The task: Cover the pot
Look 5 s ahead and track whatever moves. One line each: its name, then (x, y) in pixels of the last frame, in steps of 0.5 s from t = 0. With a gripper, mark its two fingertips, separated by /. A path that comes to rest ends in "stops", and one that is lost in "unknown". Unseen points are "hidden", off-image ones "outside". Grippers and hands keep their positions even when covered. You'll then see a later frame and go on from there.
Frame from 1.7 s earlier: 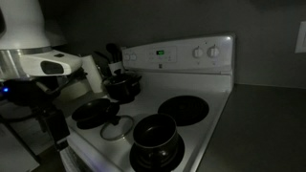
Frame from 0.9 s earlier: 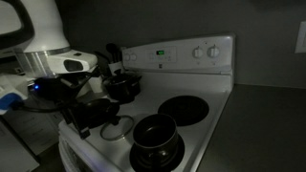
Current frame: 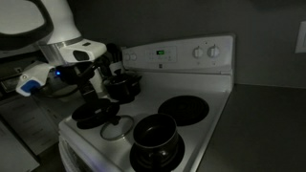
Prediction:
glass pot lid: (117, 128) (117, 128) (117, 128) (117, 128) (117, 128) (117, 128) (117, 128) (117, 128) (118, 127) (118, 126) (124, 119)
gripper: (101, 115)/(94, 102) (124, 109)/(121, 96) (123, 109)/(122, 98) (109, 115)/(113, 104) (113, 124)/(118, 111) (118, 125)/(121, 111) (112, 123)/(116, 110) (111, 128)/(117, 115) (113, 127)/(117, 118) (115, 125)/(117, 119) (121, 119)/(121, 114)

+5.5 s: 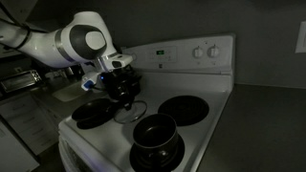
glass pot lid: (130, 111) (129, 100) (135, 108) (141, 118) (148, 126) (155, 126) (153, 124) (151, 127) (150, 129) (149, 131) (149, 132)
gripper: (129, 110)/(126, 106) (129, 97)/(125, 94) (122, 91)/(119, 88) (129, 110)/(126, 105) (145, 124)/(142, 117) (152, 125)/(150, 116) (149, 122)/(146, 113) (149, 126)/(146, 117) (149, 128)/(147, 119) (146, 131)/(143, 122) (147, 130)/(144, 122)

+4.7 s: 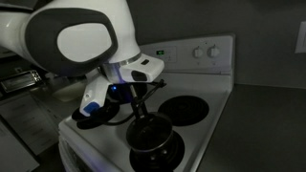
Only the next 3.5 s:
black saucepan: (151, 139) (151, 139) (152, 143) (153, 145) (154, 142) stops
gripper: (147, 130)/(144, 122) (147, 130)/(144, 123) (146, 137)/(143, 129) (151, 136)/(148, 129) (151, 132)/(148, 125) (151, 129)/(148, 122) (152, 130)/(144, 116) (153, 125)/(144, 111)

